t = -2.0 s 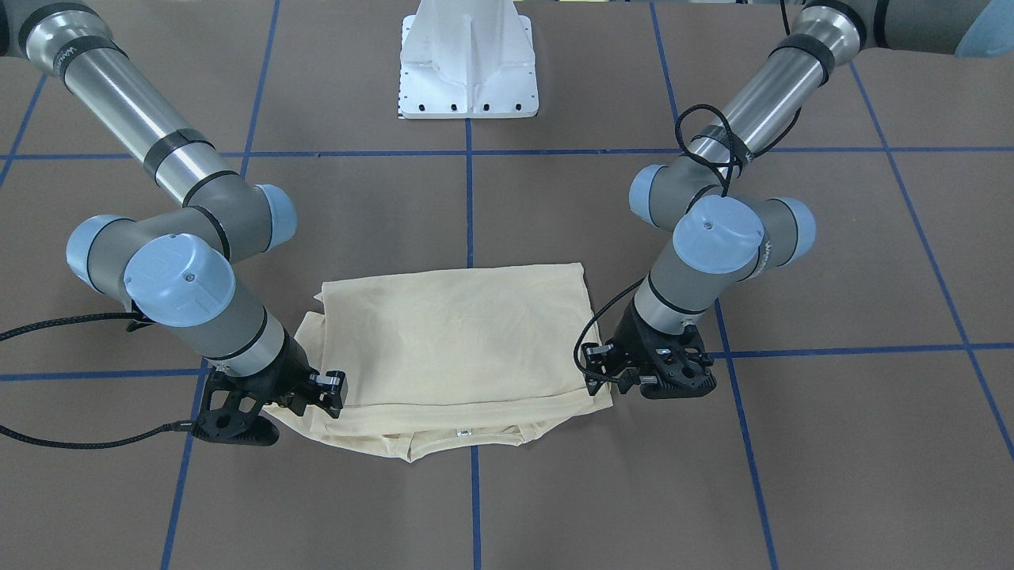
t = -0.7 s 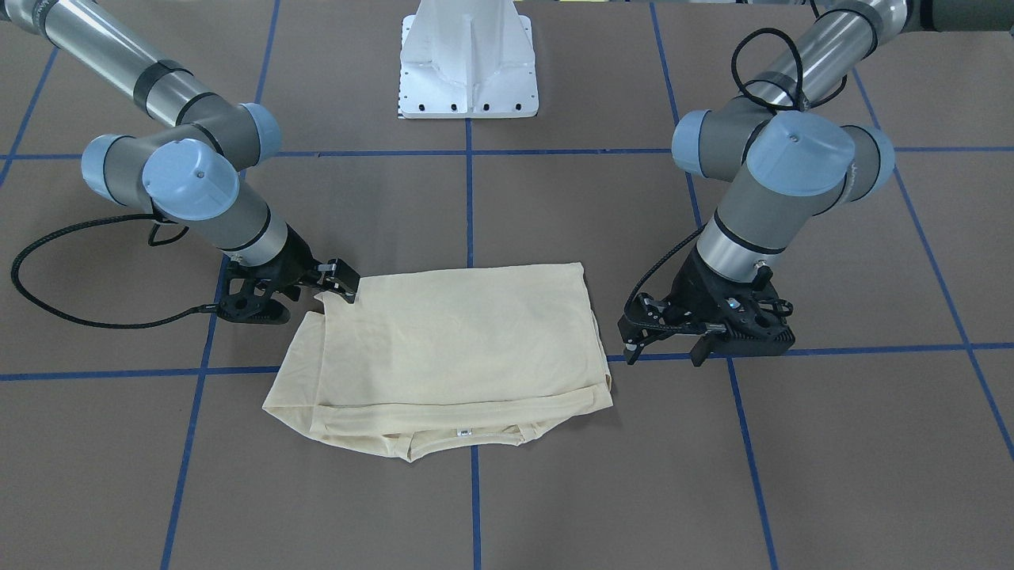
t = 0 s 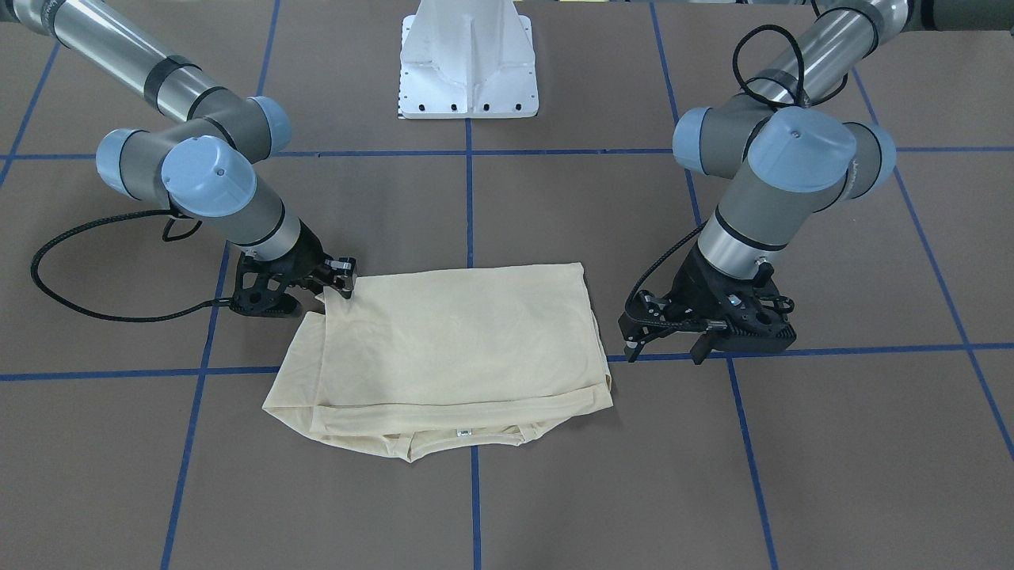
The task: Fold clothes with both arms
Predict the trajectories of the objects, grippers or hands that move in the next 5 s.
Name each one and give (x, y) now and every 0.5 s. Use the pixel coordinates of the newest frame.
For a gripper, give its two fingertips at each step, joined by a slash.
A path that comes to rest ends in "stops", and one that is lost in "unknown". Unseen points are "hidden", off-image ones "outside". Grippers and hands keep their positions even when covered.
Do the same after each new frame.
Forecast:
cream folded T-shirt: (450, 356) (450, 356) (421, 308) (388, 252) (380, 239) (377, 232) (373, 225) stops
robot's left gripper: (691, 361)/(630, 358) (693, 358)/(632, 355) (694, 352)/(632, 348) (696, 343)/(634, 339) (699, 342)/(637, 339) (669, 311)/(609, 305) (569, 212)/(519, 210) (522, 166)/(478, 169) (530, 187)/(486, 191) (531, 217)/(487, 221) (526, 228)/(484, 233)
robot's right gripper: (351, 294)/(320, 292) (334, 291)/(332, 291) (330, 232)/(328, 231) (323, 143)/(321, 143) (316, 107)/(314, 107) (328, 134)/(292, 124) (311, 174)/(253, 161) (262, 214)/(198, 211) (234, 242)/(167, 242) (224, 255)/(158, 258) (219, 256)/(153, 259)

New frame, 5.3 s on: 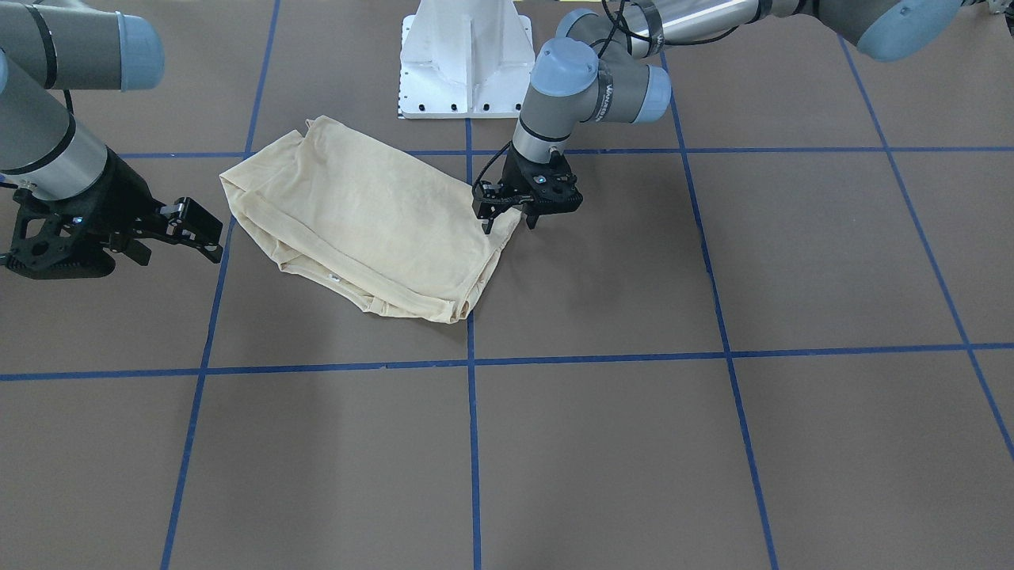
cream folded T-shirt: (372, 223) (372, 223) (372, 223) (372, 223) (373, 224) (402, 244) (431, 263) (458, 292) (476, 320) stops
robot's left gripper: (526, 228)/(485, 232) (527, 221)/(487, 225) (524, 219)/(489, 223) (519, 220)/(492, 223) (502, 219)/(500, 219) (505, 224)/(504, 225) (546, 290)/(545, 291) (565, 384)/(564, 384) (564, 428)/(562, 429) (608, 427)/(560, 433) (658, 374)/(600, 379)
robot's right gripper: (218, 257)/(151, 259) (217, 259)/(151, 261) (215, 259)/(149, 261) (214, 260)/(148, 262) (211, 262)/(145, 264) (199, 269)/(132, 270) (193, 273)/(126, 274) (193, 274)/(126, 274) (195, 274)/(128, 274) (242, 272)/(175, 279) (333, 254)/(270, 263)

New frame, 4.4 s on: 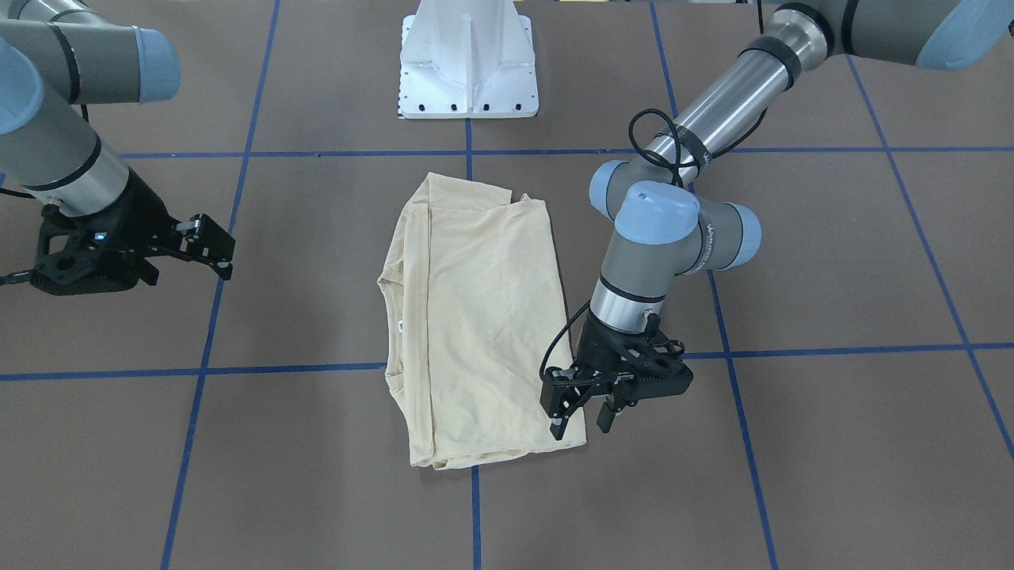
robot's left gripper: (596, 432)/(559, 437) (650, 386)/(593, 391) (683, 331)/(625, 335) (690, 320)/(633, 324) (691, 319)/(635, 323) (691, 320)/(635, 324) (688, 319)/(633, 324) stops
robot's right gripper: (228, 274)/(160, 279) (315, 258)/(251, 267) (393, 248)/(335, 256) (424, 242)/(371, 250) (427, 231)/(375, 239) (431, 222)/(380, 230) (422, 219)/(371, 225) (404, 222)/(352, 227) (376, 219)/(323, 222) (380, 220)/(325, 225) (413, 262)/(356, 272)

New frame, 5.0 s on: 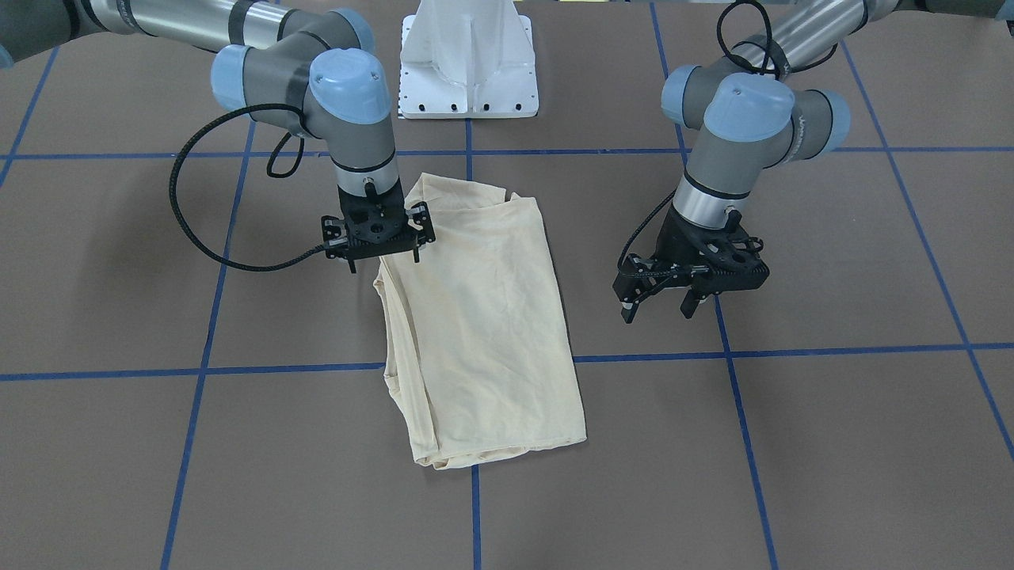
robot's left gripper: (682, 317)/(627, 321) (683, 318)/(628, 322) (683, 321)/(628, 325) (681, 324)/(627, 327) (681, 324)/(628, 328) (681, 324)/(627, 327) (660, 305)/(608, 308) (584, 236)/(540, 242) (545, 201)/(505, 210) (541, 203)/(504, 212) (531, 204)/(502, 211)
robot's right gripper: (412, 259)/(355, 269) (411, 293)/(354, 303) (400, 302)/(345, 312) (391, 305)/(336, 315) (356, 318)/(299, 329) (373, 328)/(312, 342) (388, 316)/(327, 331) (383, 273)/(323, 282) (385, 250)/(327, 256) stops

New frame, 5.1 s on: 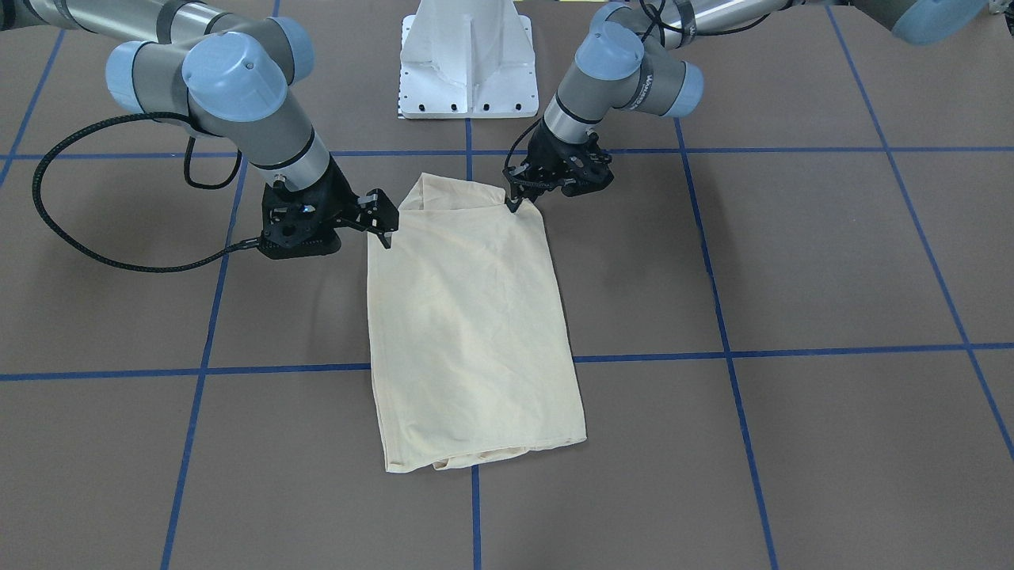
robot's right gripper: (386, 244)/(328, 251) (394, 231)/(338, 234) (422, 210)/(373, 200) (425, 203)/(380, 184) (420, 214)/(378, 192) (424, 213)/(382, 192) (429, 211)/(389, 191) (428, 212)/(391, 193) (427, 212)/(391, 194) (429, 210)/(401, 196) (416, 207)/(412, 205)

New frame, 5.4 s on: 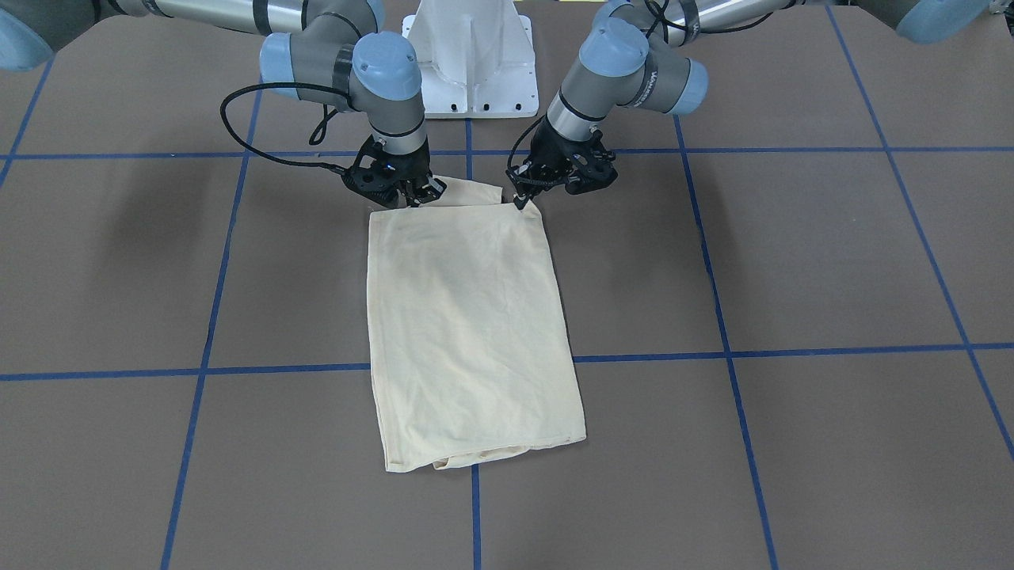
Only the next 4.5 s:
cream folded T-shirt: (472, 328) (471, 326) (470, 315) (470, 297) (469, 280) (474, 298) (477, 316) (478, 325) (479, 334) (479, 334)
robot's left gripper: (518, 207)/(516, 208) (516, 205)/(515, 205) (520, 179)/(519, 179) (521, 150)/(520, 150) (519, 149)/(518, 149) (537, 204)/(535, 204) (552, 311)/(551, 312) (559, 350)/(557, 351) (575, 359)/(550, 366) (628, 370)/(578, 385)
robot's right gripper: (414, 207)/(414, 206) (415, 201)/(414, 201) (410, 186)/(410, 185) (408, 151)/(407, 151) (411, 158)/(410, 158) (409, 198)/(408, 198) (412, 310)/(411, 310) (421, 372)/(420, 371) (418, 380)/(411, 377) (446, 373)/(401, 359)

